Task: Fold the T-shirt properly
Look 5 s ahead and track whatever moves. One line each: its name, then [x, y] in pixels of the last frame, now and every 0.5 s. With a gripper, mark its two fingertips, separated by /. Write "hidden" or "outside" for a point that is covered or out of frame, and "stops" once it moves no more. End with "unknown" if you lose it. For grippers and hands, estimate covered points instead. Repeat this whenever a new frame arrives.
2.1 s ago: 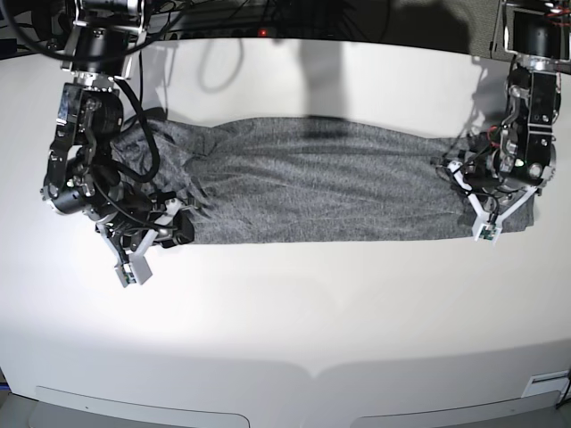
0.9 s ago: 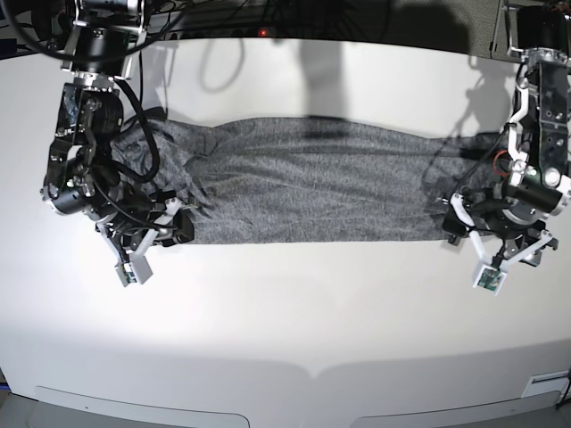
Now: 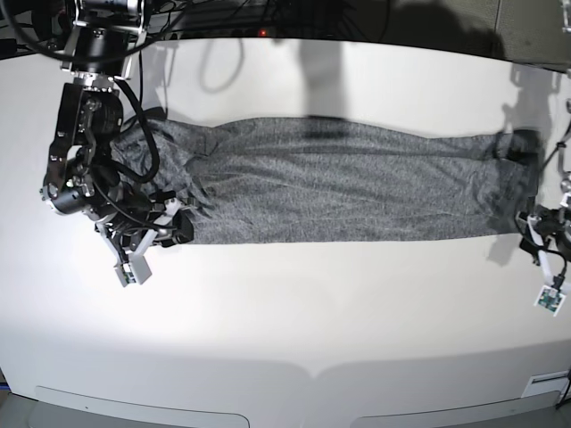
robot's left gripper: outside/[539, 261] outside/[558, 233] outside/[556, 232] outside/[551, 232] outside/[551, 233] outside/[544, 220] [555, 199]/[531, 196] [547, 179]/[525, 181] [501, 180]/[483, 184] [513, 174]/[495, 177] [505, 168]/[504, 168]
robot's right gripper: [194, 245]/[182, 250] [196, 246]/[184, 251] [196, 246]/[184, 251] [196, 246]/[184, 251] [196, 246]/[184, 251] [196, 246]/[184, 251] [200, 241]/[188, 246] stops

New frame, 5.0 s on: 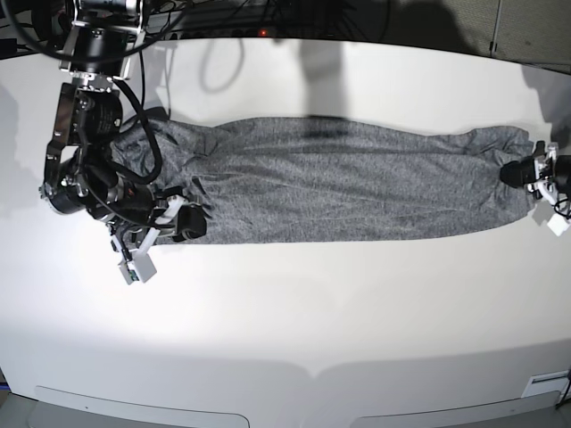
grey T-shirt: [317, 183] [306, 183] [296, 183] [275, 183] [267, 183] stops
robot's left gripper: [505, 168]/[504, 168] [495, 198]/[494, 198] [460, 209]/[459, 209] [391, 211]/[389, 211] [354, 198]/[352, 198] [333, 208]/[327, 209] [380, 216]/[372, 216] [354, 203]/[345, 201] [307, 229]/[295, 226] [355, 229]/[343, 225] [361, 205]/[348, 201]

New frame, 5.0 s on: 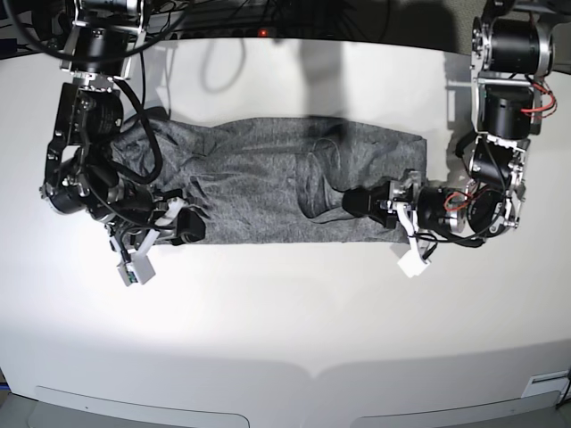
robot's left gripper: [361, 205]/[348, 201] [363, 217]/[350, 213] [330, 214]/[317, 210] [334, 224]/[320, 219] [342, 186]/[330, 182] [341, 201]/[328, 193] [305, 184]/[291, 177] [294, 186]/[279, 177] [373, 258]/[359, 246] [364, 299]/[349, 286] [381, 301]/[366, 289]
robot's right gripper: [203, 245]/[192, 249] [203, 245]/[192, 250] [203, 245]/[192, 250] [203, 245]/[191, 250] [203, 247]/[191, 251] [203, 250]/[192, 254] [203, 250]/[192, 254] [203, 254]/[192, 258] [131, 252]/[120, 253] [102, 245]/[79, 246] [103, 232]/[79, 233]

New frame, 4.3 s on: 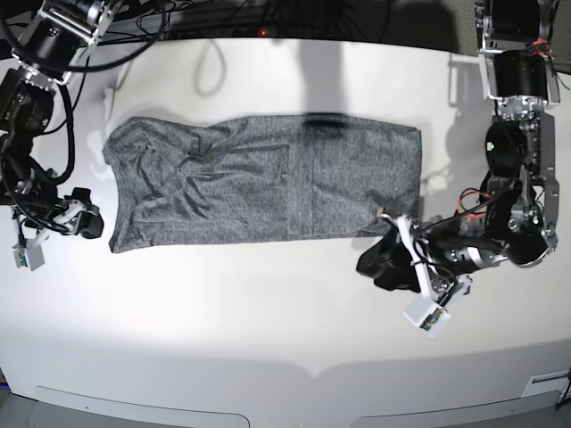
grey T-shirt: [265, 181] [265, 181] [266, 181] [268, 181] [280, 182] [297, 183] [335, 182] [344, 182] [349, 182] stops
robot's left gripper: [375, 276]/[360, 263] [353, 305]/[339, 293] [399, 294]/[384, 282] [391, 208]/[376, 195] [386, 183]/[371, 170] [431, 194]/[414, 185] [431, 166]/[414, 157] [431, 166]/[415, 157] [437, 164]/[420, 155] [437, 163]/[421, 154] [435, 208]/[416, 197]
robot's right gripper: [100, 242]/[80, 243] [102, 246]/[79, 247] [120, 210]/[99, 207] [156, 207]/[138, 205] [158, 201]/[157, 201] [194, 266]/[193, 266] [326, 245]/[325, 245] [390, 242]/[389, 243] [414, 227]/[404, 233] [428, 267]/[416, 275] [249, 282]/[235, 289]

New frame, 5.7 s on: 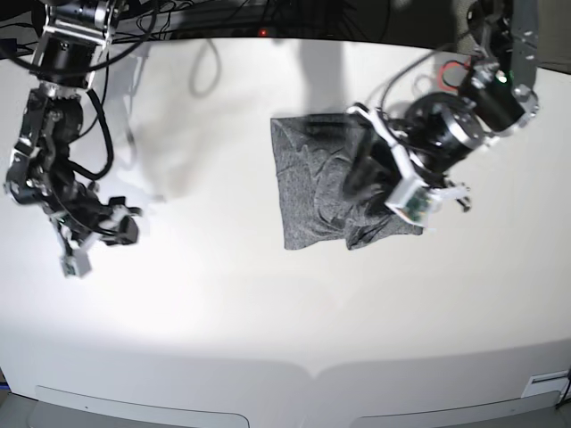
grey T-shirt: [349, 179] [349, 179] [349, 179] [350, 179] [352, 178] [376, 167] [384, 163] stops
robot's left gripper: [365, 207]/[347, 192] [342, 215]/[325, 201] [342, 205]/[326, 194] [350, 196]/[348, 196] [384, 191]/[382, 191] [420, 163]/[418, 162] [466, 166]/[451, 160] [455, 203]/[439, 199] [417, 179]/[402, 172] [388, 223]/[374, 215] [411, 229]/[399, 221]
robot's right gripper: [142, 252]/[130, 255] [91, 235]/[81, 233] [94, 233]/[83, 232] stops

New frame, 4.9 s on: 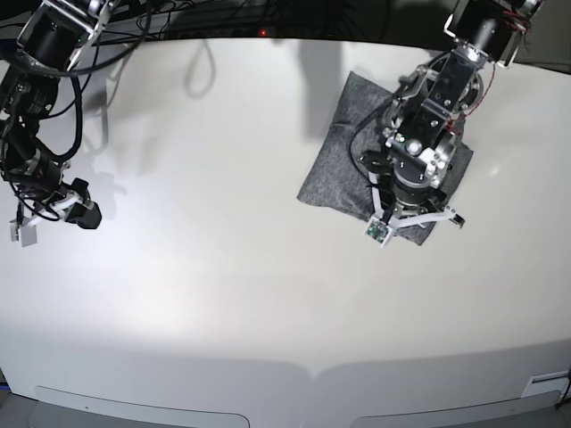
grey T-shirt: [385, 160] [388, 162] [390, 163] [390, 163] [391, 163] [391, 163] [391, 163] [392, 163] [397, 163] [404, 164] [407, 168]
robot's left gripper: [404, 224]/[393, 216] [423, 262]/[411, 255] [501, 259]/[490, 252] [468, 250]/[454, 244] [457, 169]/[444, 162] [478, 177]/[465, 169] [534, 190]/[523, 185] [484, 182]/[469, 178] [450, 147]/[437, 142] [453, 173]/[440, 167] [432, 189]/[420, 181]
robot's right gripper: [96, 236]/[86, 234] [96, 236]/[86, 234] [97, 233]/[87, 231] [98, 235]/[88, 233] [98, 235]/[88, 233] [104, 238]/[95, 236] [183, 227]/[172, 229] [285, 255]/[273, 264] [335, 213]/[324, 222] [332, 158]/[324, 170] [343, 109]/[336, 121]

